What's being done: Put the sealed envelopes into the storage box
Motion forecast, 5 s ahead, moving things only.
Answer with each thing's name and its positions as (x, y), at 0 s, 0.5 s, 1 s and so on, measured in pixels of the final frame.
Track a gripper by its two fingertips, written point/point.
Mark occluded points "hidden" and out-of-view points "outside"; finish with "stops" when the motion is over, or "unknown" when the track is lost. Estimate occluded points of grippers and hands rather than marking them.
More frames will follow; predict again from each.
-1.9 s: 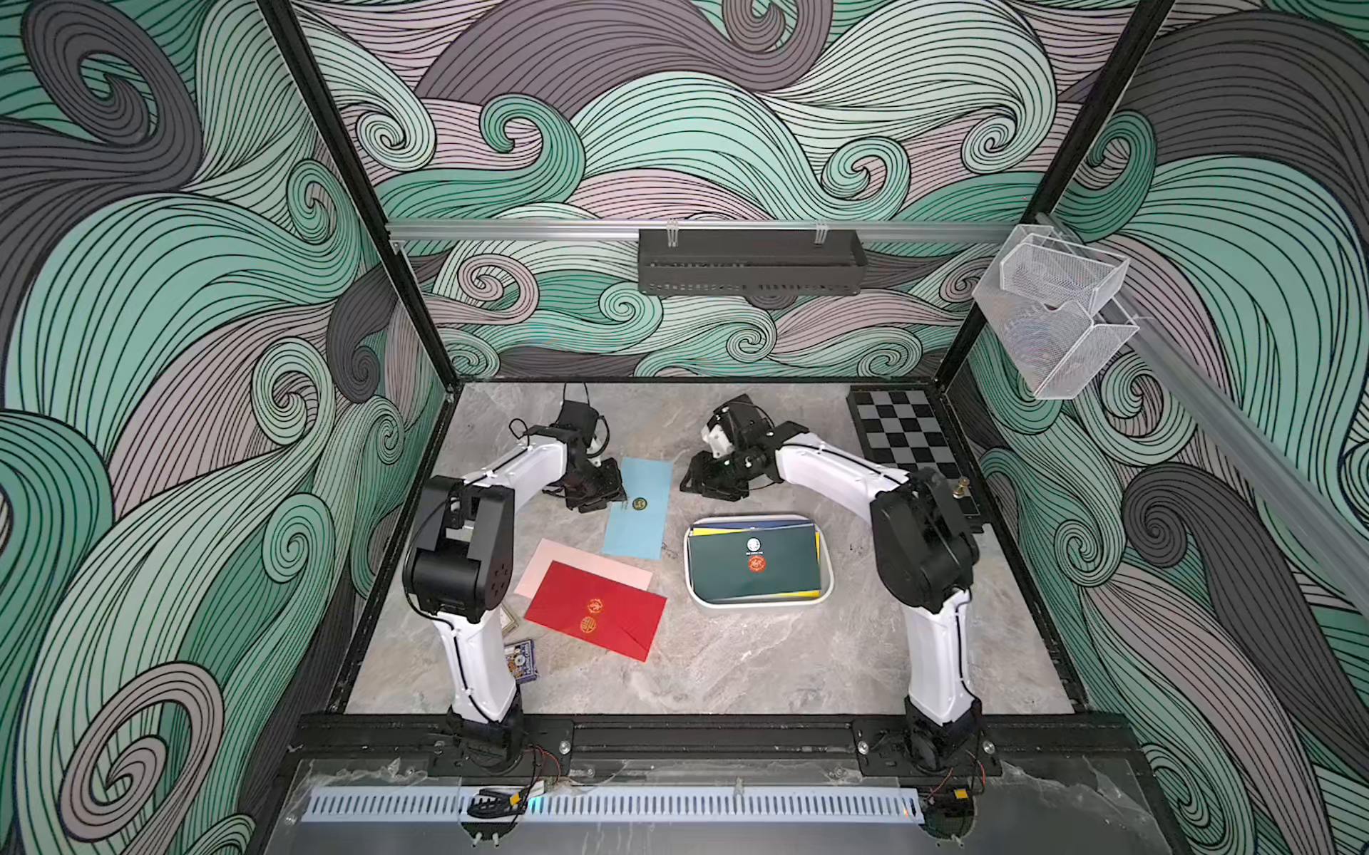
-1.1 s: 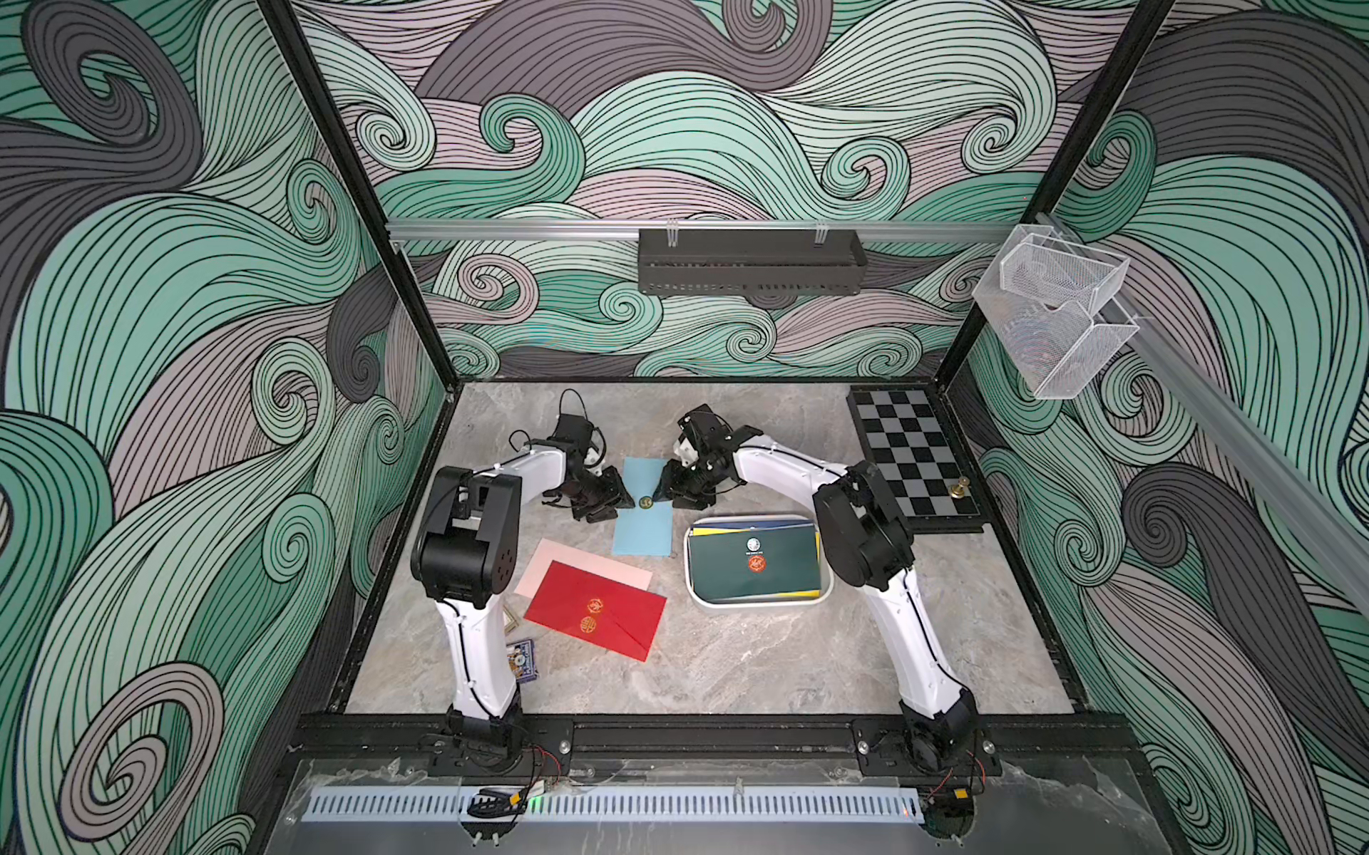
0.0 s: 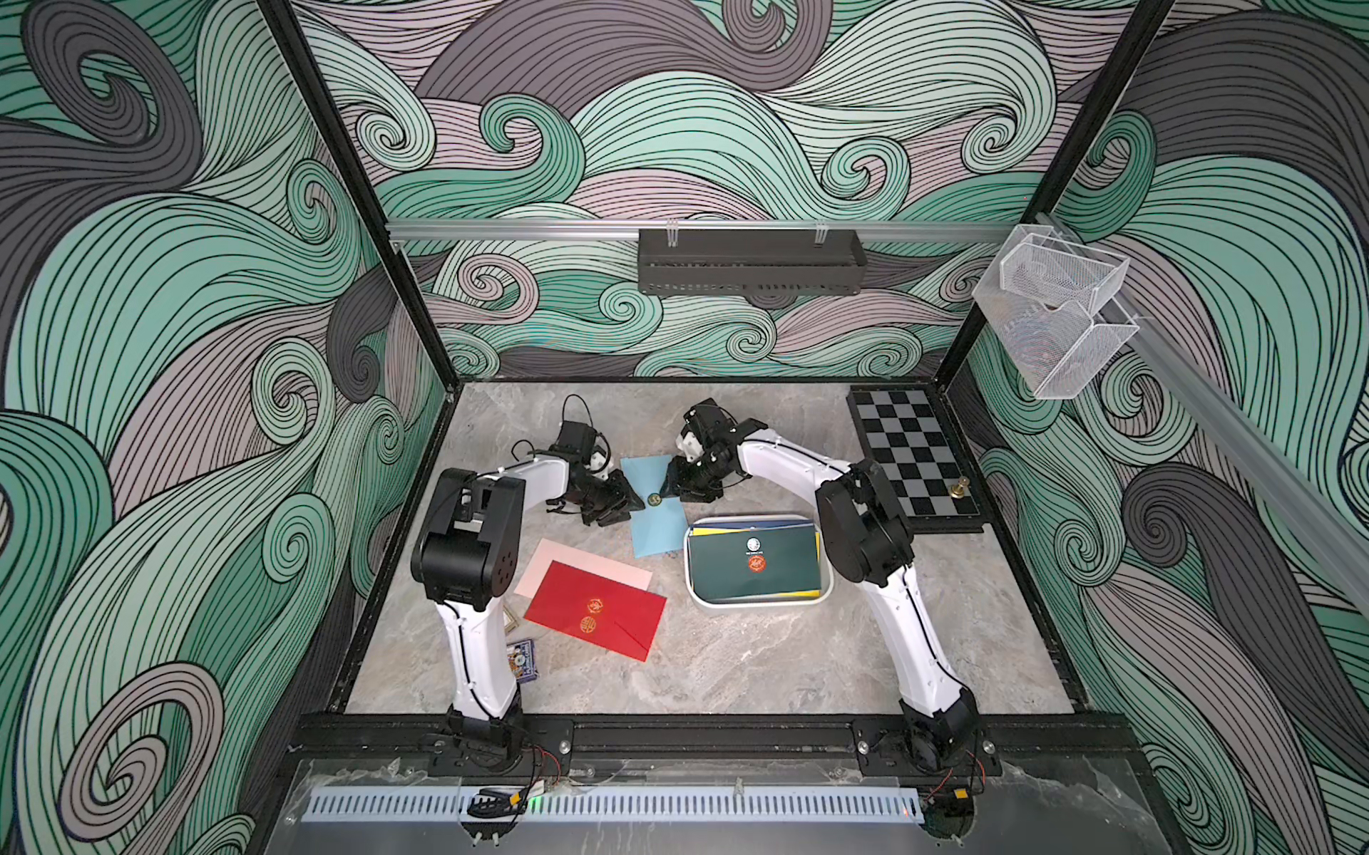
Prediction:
light blue envelope: (655, 504) (657, 503) (660, 504) (663, 511) (668, 513) (681, 490) (670, 483) (650, 486) (651, 490) (665, 496) (679, 500)
left gripper: (646, 504)/(629, 517) (650, 502)/(632, 515) (653, 503)/(636, 515) (658, 514)/(642, 527) (663, 518)/(648, 531) (674, 488)/(657, 503) (657, 492)/(640, 507) (626, 506)/(609, 521) (617, 505)/(600, 520) (631, 506)/(614, 521) (643, 501)/(625, 516)
right gripper: (661, 494)/(682, 502) (657, 491)/(676, 501) (659, 489)/(677, 500) (684, 486)/(702, 496) (705, 483)/(725, 493) (713, 481)/(733, 492) (689, 492)/(708, 501) (667, 486)/(685, 495) (678, 465)/(696, 474) (684, 473)/(703, 482) (695, 476)/(714, 486)

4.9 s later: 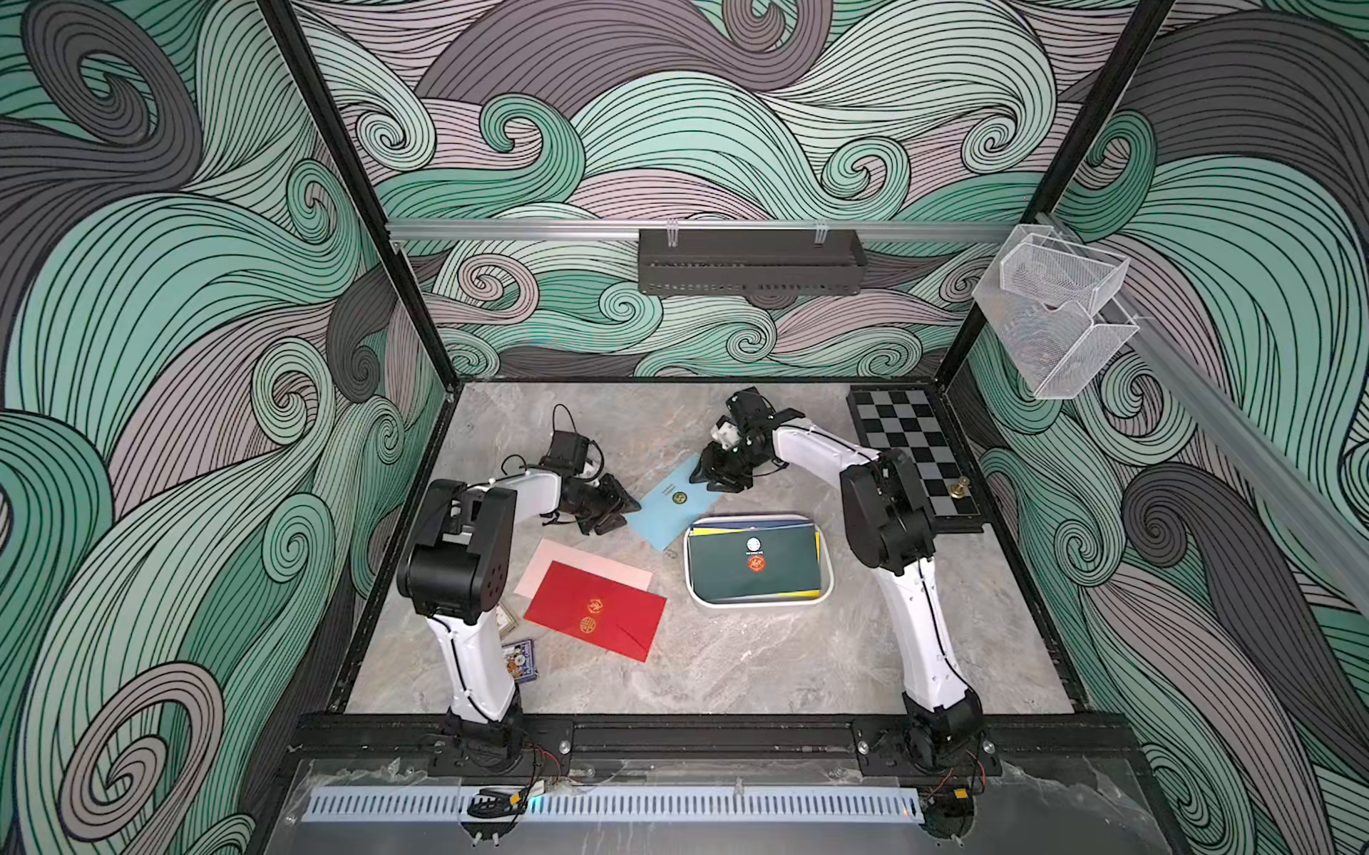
light blue envelope: (676, 500) (691, 498) (693, 498) (693, 496) (692, 492) (691, 488) (688, 493) (681, 511) (674, 529) (690, 540) (722, 544)
left gripper: (642, 507)/(625, 522) (646, 481)/(629, 496) (652, 504)/(635, 519) (657, 504)/(640, 519) (658, 504)/(640, 519) (658, 503)/(641, 518) (660, 507)/(643, 520) (661, 517)/(647, 528) (663, 528)/(651, 536) (684, 534)/(674, 539) (719, 536)/(709, 540)
right gripper: (689, 479)/(708, 489) (719, 464)/(738, 475) (725, 462)/(742, 472) (719, 464)/(738, 475) (720, 459)/(735, 469) (720, 454)/(731, 463) (721, 459)/(729, 468) (722, 479)/(729, 487) (723, 499)/(729, 507) (748, 503)/(755, 514) (789, 496)/(798, 512)

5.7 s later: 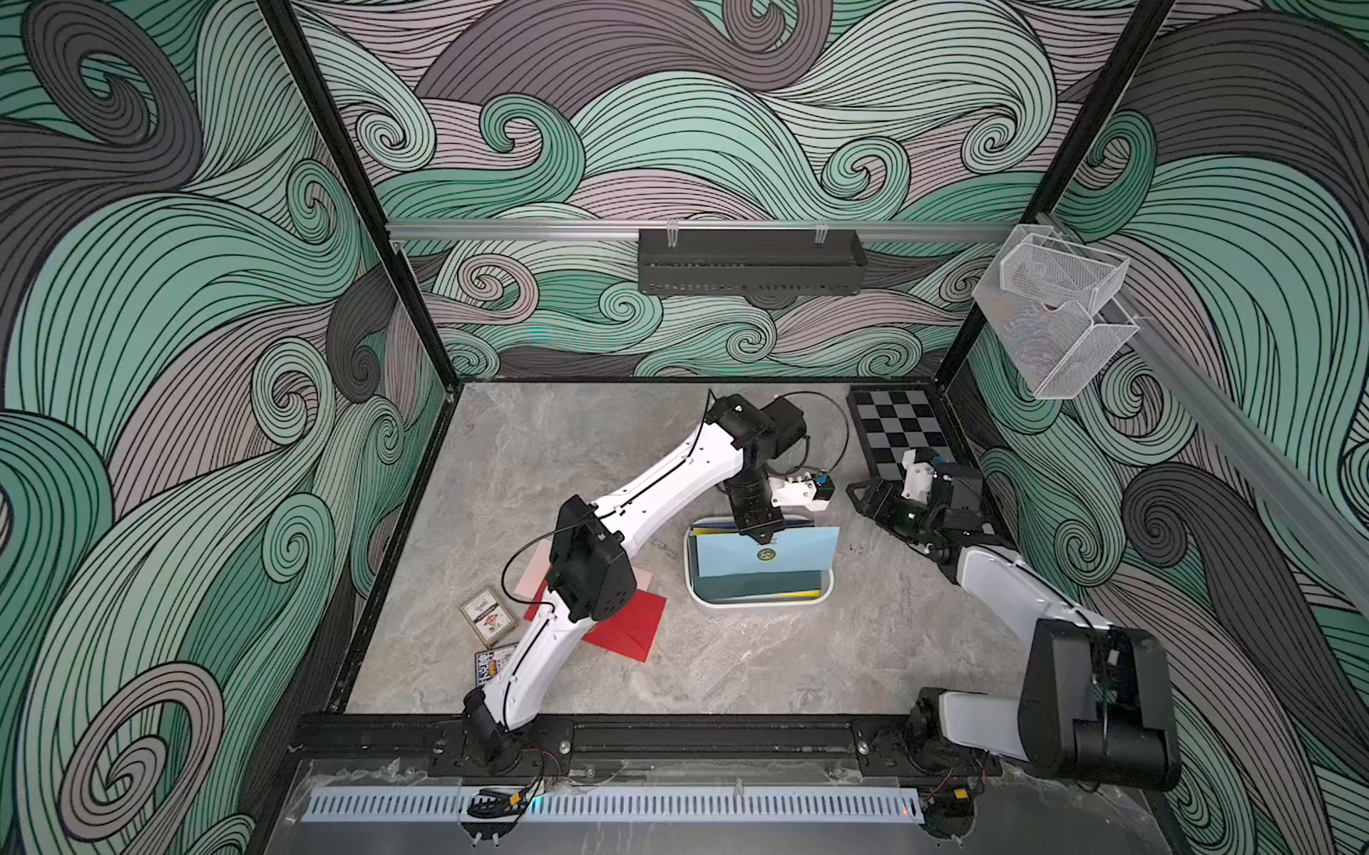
red envelope: (595, 611) (595, 611) (595, 611) (595, 611) (595, 611) (625, 541) (637, 513) (639, 504) stops
pink envelope: (582, 584) (582, 584) (582, 584) (582, 584) (582, 584) (626, 520) (644, 493) stops
left gripper: (768, 539)/(759, 541) (760, 531)/(748, 535) (755, 512)/(735, 521) (653, 551)/(628, 554) (617, 587)/(572, 594) (649, 519)/(603, 522) (632, 504)/(600, 515) (616, 506)/(593, 522) (620, 503)/(599, 519) stops
right gripper: (847, 487)/(858, 509) (840, 487)/(853, 509) (827, 481)/(841, 504) (810, 476)/(827, 501) (805, 471)/(822, 498) (806, 467)/(823, 495) (742, 468)/(760, 485) (686, 471)/(705, 479) (668, 471)/(687, 481) (651, 472)/(668, 482) (642, 470)/(658, 482)

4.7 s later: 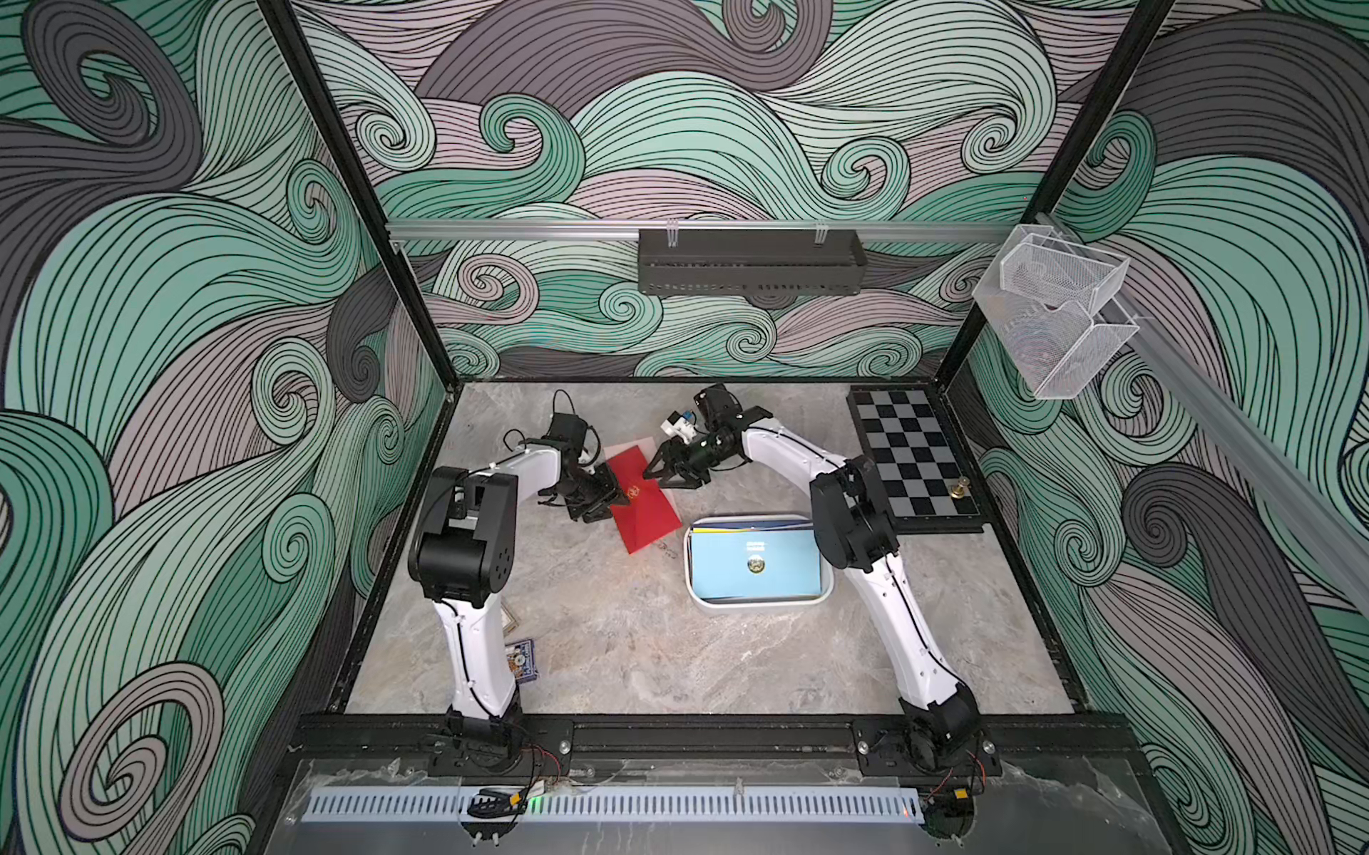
right gripper: (644, 472)/(661, 483) (640, 469)/(656, 481) (639, 468)/(654, 480) (646, 476)/(662, 487) (654, 484)/(671, 493) (661, 489)/(679, 498) (665, 489)/(682, 498) (674, 487)/(688, 497) (672, 477)/(685, 491) (663, 463)/(674, 478) (659, 451)/(672, 469)

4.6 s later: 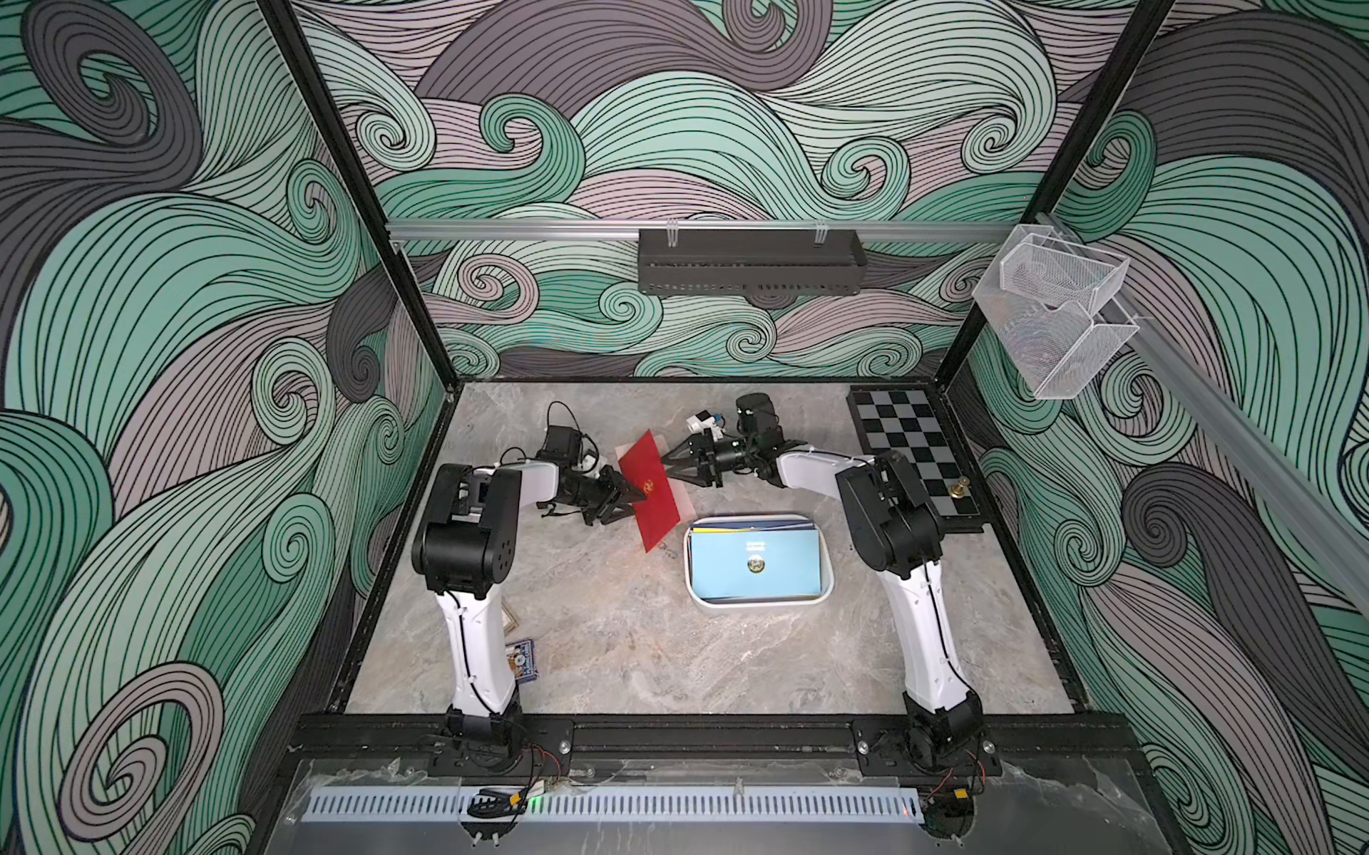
red envelope: (648, 489) (659, 498) (659, 498) (659, 497) (659, 495) (657, 491) (659, 487) (665, 481) stops
left gripper: (646, 496)/(631, 513) (648, 498)/(633, 513) (650, 498)/(633, 513) (650, 497)/(634, 513) (650, 496)/(636, 513) (650, 494)/(637, 512) (651, 489)/(638, 506) (652, 474)/(640, 491) (654, 461)/(643, 477) (658, 471)/(651, 480) (657, 473)/(650, 481)
right gripper: (661, 460)/(672, 475) (659, 449)/(672, 468) (674, 458)/(688, 469) (676, 480)/(691, 489) (672, 481)/(688, 491) (668, 482)/(686, 490) (669, 482)/(686, 488) (679, 477)/(689, 484) stops

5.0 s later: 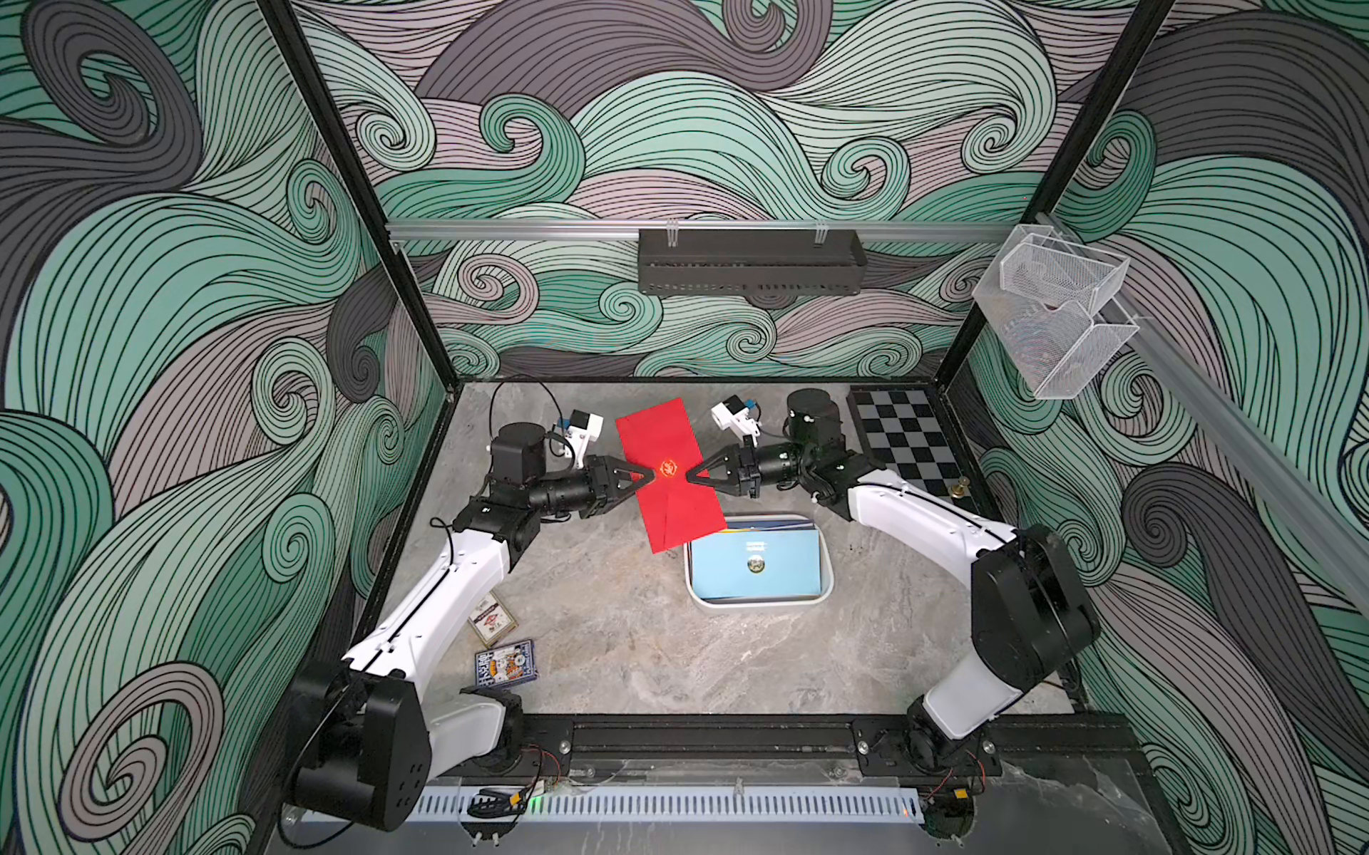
red envelope: (670, 475) (693, 484) (716, 494) (737, 509) (751, 534) (761, 551) (755, 563) stops
left gripper: (655, 472)/(648, 481) (686, 480)/(676, 489) (717, 487)/(704, 497) (744, 501)/(729, 509) (761, 529)/(746, 531) (772, 548)/(757, 548) (767, 541)/(750, 544) (758, 511)/(735, 523) (667, 492)/(650, 504) (645, 492)/(629, 504) (648, 487)/(633, 500)
right gripper: (684, 472)/(691, 481) (731, 480)/(742, 492) (778, 488)/(794, 503) (813, 495)/(831, 513) (826, 499)/(840, 520) (830, 502)/(843, 524) (825, 500)/(841, 521) (816, 494)/(835, 514) (751, 484)/(770, 498) (685, 474)/(704, 481) (674, 472)/(693, 481)

